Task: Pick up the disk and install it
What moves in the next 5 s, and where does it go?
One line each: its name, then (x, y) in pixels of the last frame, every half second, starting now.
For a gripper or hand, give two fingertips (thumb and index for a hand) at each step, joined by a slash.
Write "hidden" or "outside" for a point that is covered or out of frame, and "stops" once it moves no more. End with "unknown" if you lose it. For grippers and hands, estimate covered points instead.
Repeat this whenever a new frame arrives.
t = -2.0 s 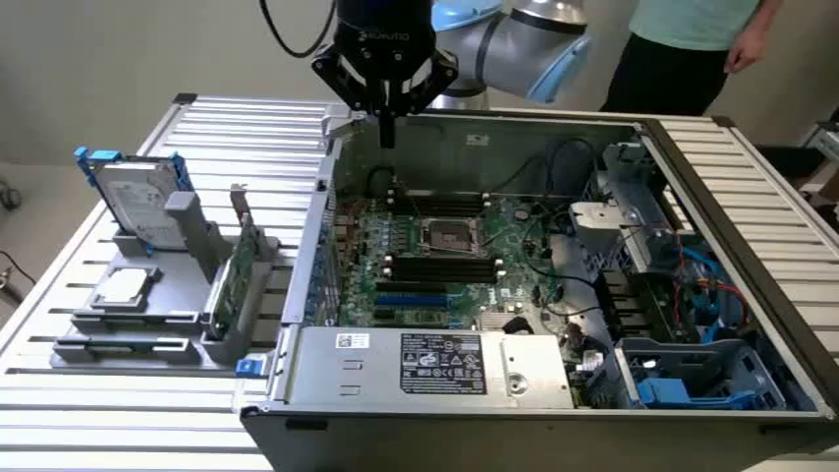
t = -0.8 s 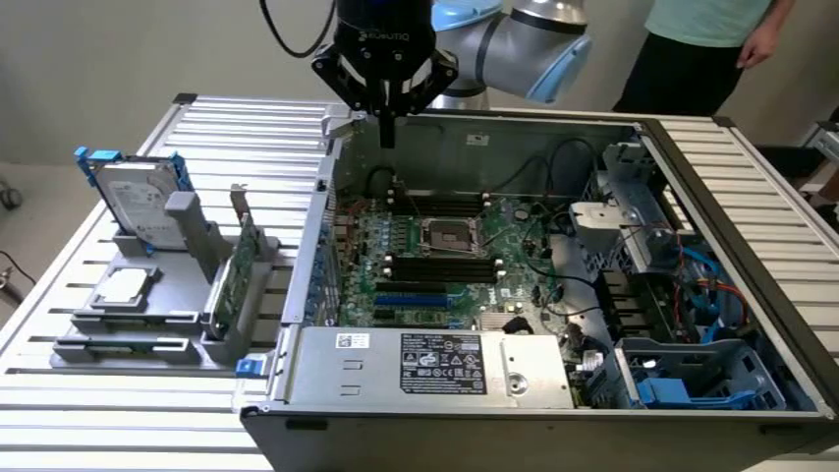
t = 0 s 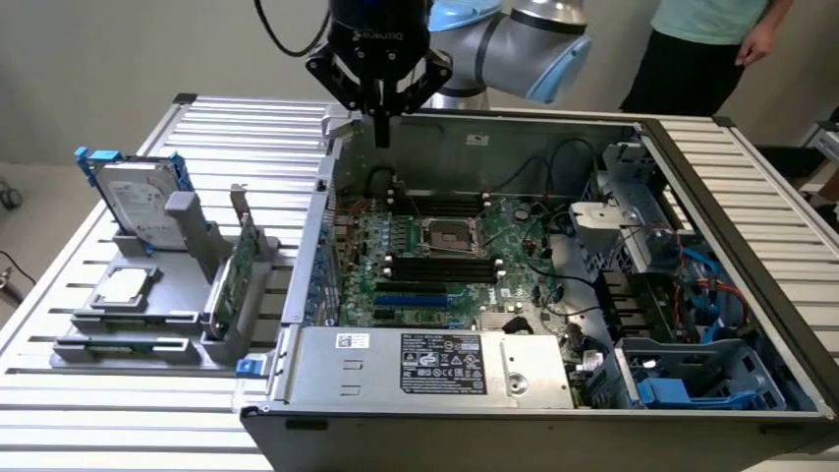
human hand: (735, 63)/(742, 66) (727, 64)/(733, 67) (717, 64)/(724, 67) (714, 65)/(720, 68) (720, 68)/(725, 70) (725, 68)/(732, 71) stops
gripper: (387, 150)/(387, 150) (373, 149)/(372, 149) (351, 149)/(350, 149) (328, 148)/(328, 148) (306, 148)/(306, 148) (284, 146)/(283, 146) (262, 145)/(261, 145) (240, 142)/(239, 142) (219, 138)/(219, 138) (200, 132)/(199, 132) (181, 127)/(180, 127)

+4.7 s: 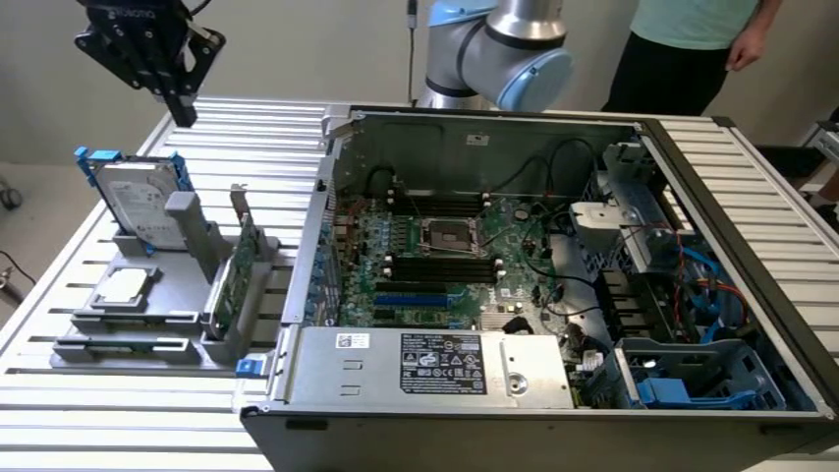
gripper: (192, 130)/(192, 130) (173, 125)/(172, 125) (153, 122)/(152, 122) (132, 120)/(132, 120) (112, 118)/(112, 118) (96, 117)/(96, 117) stops

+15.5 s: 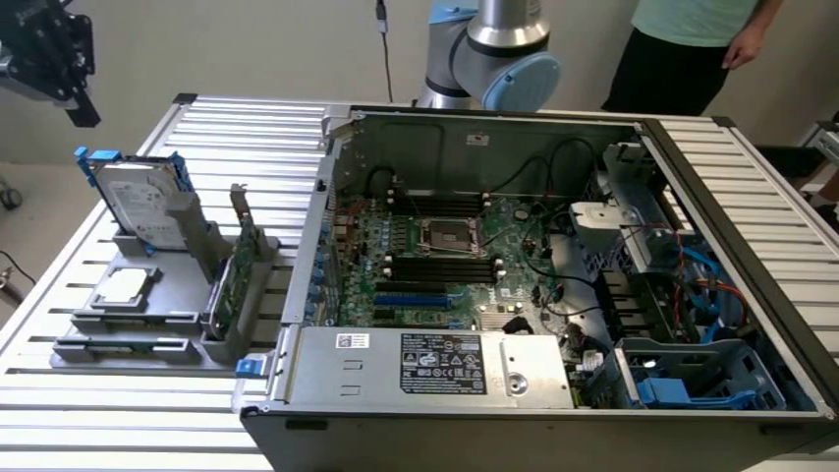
gripper: (95, 132)/(94, 132) (93, 132)/(93, 132) (91, 133)/(91, 133) (93, 132)/(90, 136) (98, 132)/(89, 143) (102, 138)/(93, 151) (107, 142)/(95, 159) (112, 146)/(97, 167) (117, 150)/(100, 175) (120, 156)/(104, 181) (123, 162)/(107, 187)

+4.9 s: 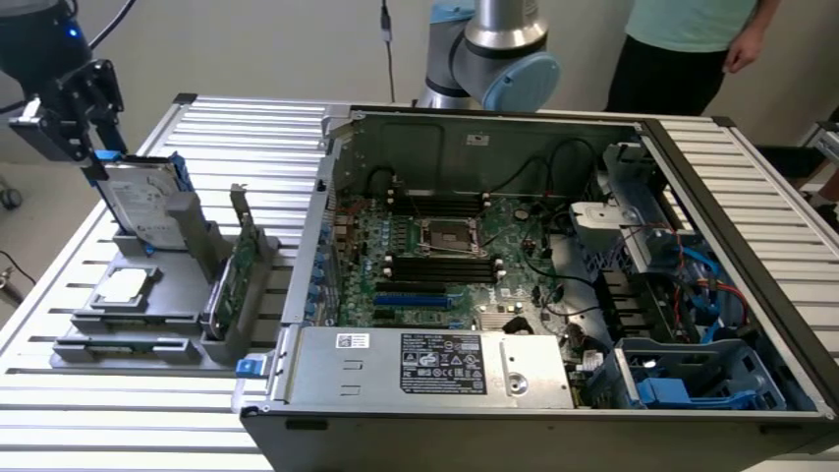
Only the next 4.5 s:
human hand: (724, 71)/(729, 73) (716, 71)/(723, 73) (709, 71)/(717, 73) (695, 72)/(702, 74) (684, 71)/(691, 74) stops

